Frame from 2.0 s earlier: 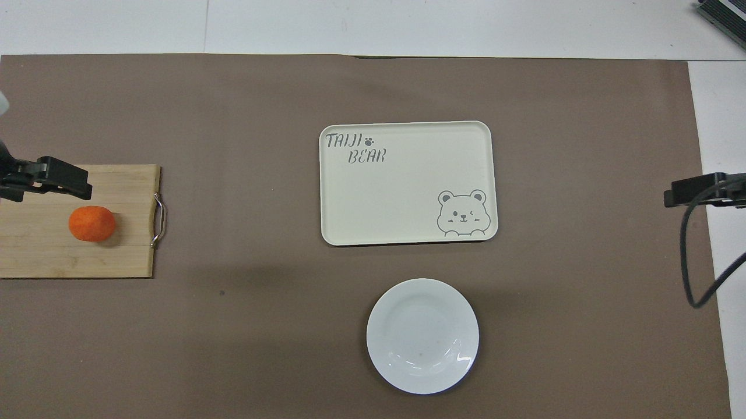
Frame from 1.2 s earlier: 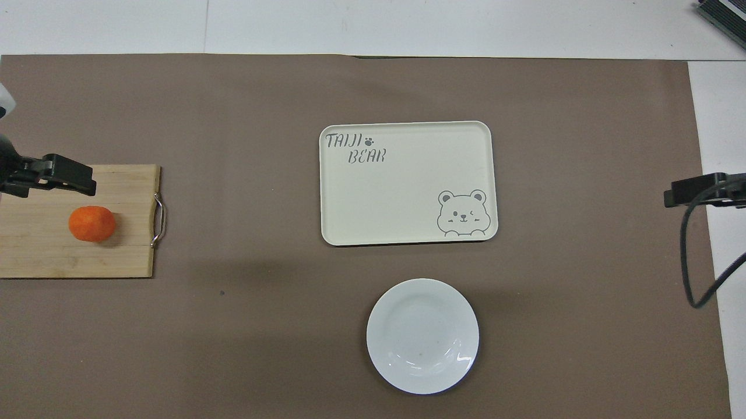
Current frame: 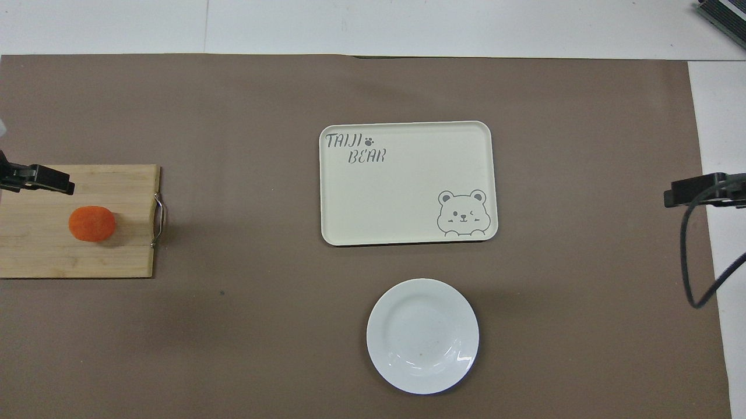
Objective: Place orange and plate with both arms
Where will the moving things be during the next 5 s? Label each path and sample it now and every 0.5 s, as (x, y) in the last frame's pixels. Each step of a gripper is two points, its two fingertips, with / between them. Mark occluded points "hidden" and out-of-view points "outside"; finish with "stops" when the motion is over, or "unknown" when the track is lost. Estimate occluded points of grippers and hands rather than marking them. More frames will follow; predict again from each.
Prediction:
orange: (92, 223) (92, 223) (92, 223) (91, 221) (82, 206) (72, 192) (76, 199) (115, 215) (206, 241) hidden hidden
robot's left gripper: (67, 188)/(16, 186) (90, 203)/(44, 202) (107, 217)/(64, 220) (108, 221)/(75, 224) (95, 203)/(60, 207) (100, 179)/(58, 187) (101, 199)/(53, 203) (126, 224)/(87, 210) (225, 252)/(192, 225) (329, 283)/(297, 255) (393, 317)/(367, 289)

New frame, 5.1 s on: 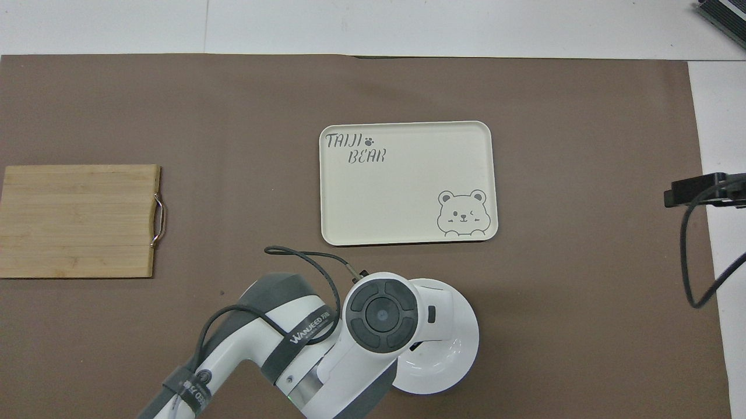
robot's left gripper: (401, 320)/(377, 292) (416, 323)/(394, 295) (433, 340)/(405, 306) (382, 284)/(345, 255) (312, 221)/(265, 202) (211, 167)/(156, 159) (96, 166)/(35, 169) (77, 187)/(13, 191) (78, 196)/(14, 199) (75, 199)/(12, 202) (72, 199)/(8, 203)
robot's right gripper: (737, 200)/(670, 199) (737, 200)/(670, 199) (737, 200)/(670, 199) (737, 200)/(670, 199) (743, 211)/(677, 209) (734, 221)/(671, 218) (625, 250)/(583, 246) (548, 286)/(522, 288) (510, 310)/(491, 311) (487, 320)/(471, 318) (469, 325)/(453, 322)

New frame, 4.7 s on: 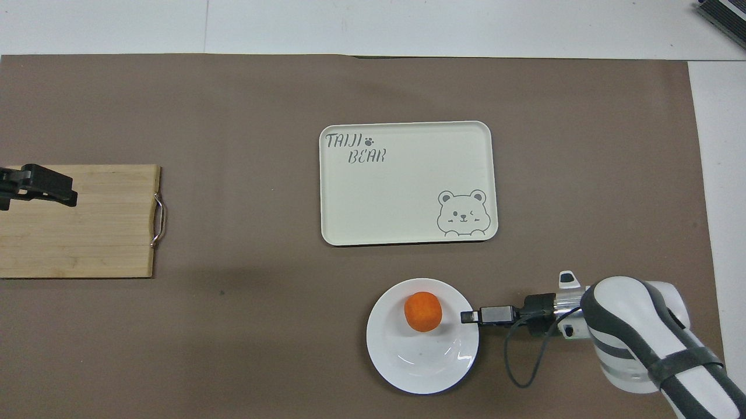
orange: (422, 312) (422, 312) (418, 308) (408, 296) (400, 267) (395, 216) (393, 165) (386, 149) (382, 155) stops
white round plate: (422, 335) (422, 335) (419, 334) (416, 323) (414, 288) (412, 233) (411, 181) (402, 166) (400, 173) stops
robot's right gripper: (477, 321)/(461, 318) (469, 326)/(453, 323) (457, 327)/(450, 326) (454, 321)/(453, 321) (456, 284)/(455, 284) (451, 233)/(450, 232) (451, 173)/(450, 173) (440, 167)/(439, 167) (437, 174)/(436, 174) (437, 180)/(432, 177) (487, 169)/(462, 162)

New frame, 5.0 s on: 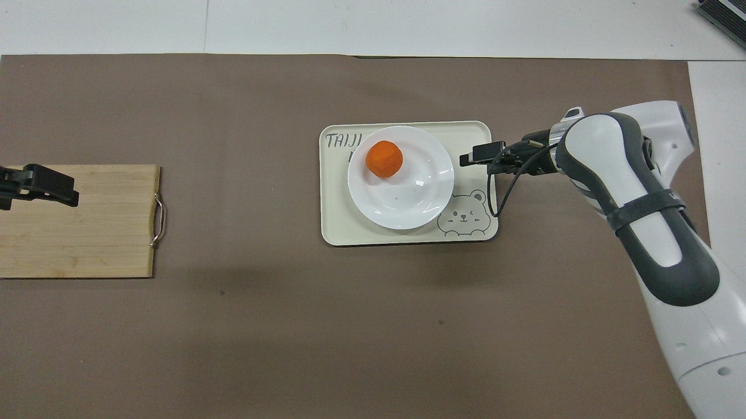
robot's right gripper: (486, 170)/(461, 162) (562, 168)/(524, 166) (650, 202)/(607, 199) (717, 199)/(664, 196) (735, 202)/(674, 189) outside/(705, 232) outside/(720, 232) outside/(706, 212) outside/(705, 206) stops

